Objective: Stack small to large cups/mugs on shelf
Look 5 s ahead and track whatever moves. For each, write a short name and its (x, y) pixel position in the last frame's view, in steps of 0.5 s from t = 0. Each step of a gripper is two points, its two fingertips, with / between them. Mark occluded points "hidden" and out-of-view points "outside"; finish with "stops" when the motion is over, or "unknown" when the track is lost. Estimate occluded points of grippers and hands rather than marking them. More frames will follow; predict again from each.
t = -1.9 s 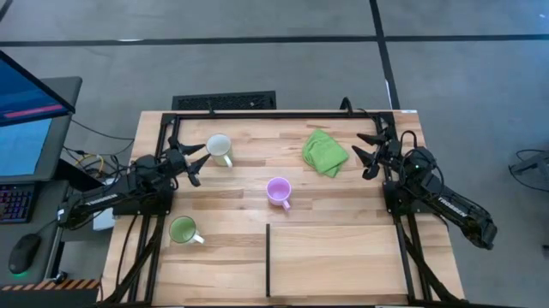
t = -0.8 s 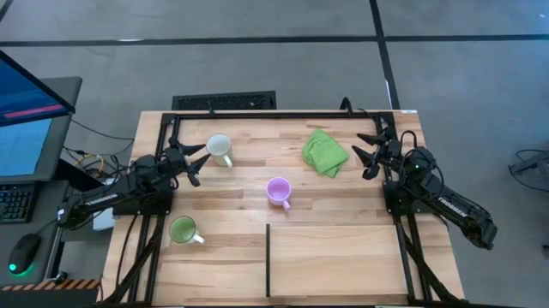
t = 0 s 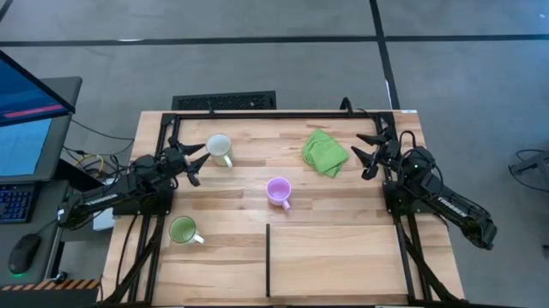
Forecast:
robot's left gripper: (206, 145)/(210, 153) (206, 145)/(211, 153) (206, 145)/(210, 153) (207, 145)/(211, 152) (210, 140)/(215, 148) (212, 133)/(219, 140) (212, 135)/(219, 142) (207, 131)/(214, 137) (208, 137)/(215, 142) stops

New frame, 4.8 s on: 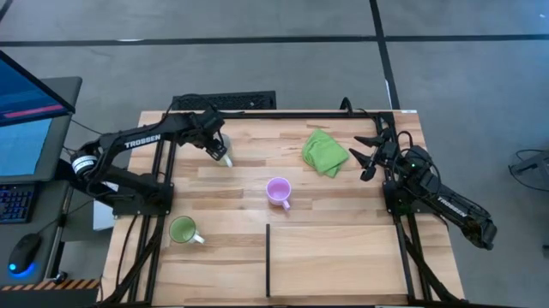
white mug: (220, 150) (220, 150) (221, 151) (221, 151) (221, 152) (222, 152) (223, 153) (226, 152) (235, 149) (245, 145) (259, 146)
robot's left gripper: (209, 139)/(215, 145) (209, 140)/(216, 146) (210, 141)/(217, 147) (211, 146)/(218, 152) (215, 143)/(219, 147) (216, 144)/(218, 145) (218, 144)/(219, 145) (219, 145)/(219, 145) (222, 144)/(223, 145) (237, 135)/(238, 135) (255, 132)/(255, 132)

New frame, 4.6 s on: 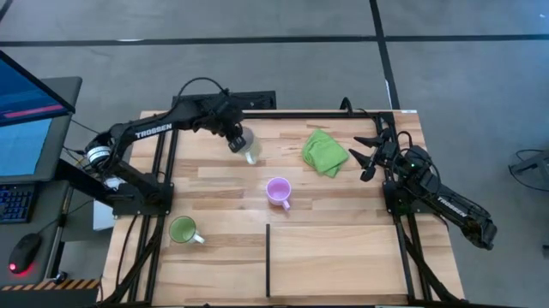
white mug: (247, 145) (262, 147) (276, 149) (287, 151) (287, 173) (287, 190) (287, 206) (287, 223) (287, 237) (287, 244) (285, 251)
robot's left gripper: (242, 132)/(242, 132) (257, 131)/(257, 131) (271, 131)/(271, 132) (285, 135)/(285, 135) (285, 159)/(285, 159) (286, 173)/(286, 173) (285, 189)/(285, 190) (286, 207)/(287, 207) (285, 217)/(285, 217) (284, 223)/(284, 224) (283, 229)/(283, 229)

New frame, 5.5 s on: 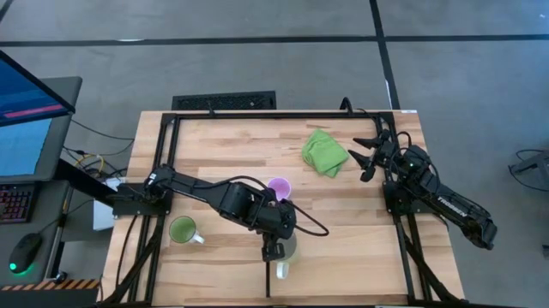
robot's left gripper: (282, 230)/(282, 231) (284, 232)/(284, 234) (285, 233)/(286, 235) (288, 232)/(288, 234) (288, 232)/(288, 235) (288, 231)/(289, 236) (288, 228)/(289, 239) (290, 226)/(291, 237) (278, 181)/(280, 193) (245, 140)/(251, 151) (234, 135)/(239, 146)

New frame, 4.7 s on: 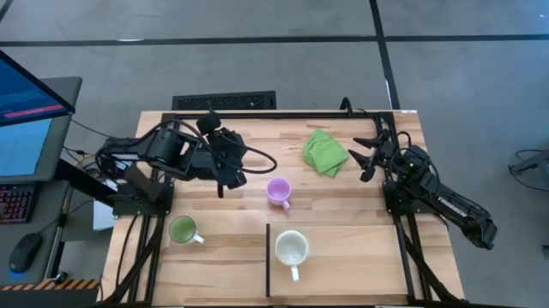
robot's left gripper: (240, 137)/(245, 148) (234, 132)/(238, 143) (220, 128)/(225, 136) (215, 133)/(219, 142) (217, 138)/(221, 147) (219, 141)/(222, 150) (219, 152)/(221, 159) (205, 155)/(209, 161) (191, 170)/(197, 175) (179, 189)/(187, 194) (173, 210)/(181, 214)

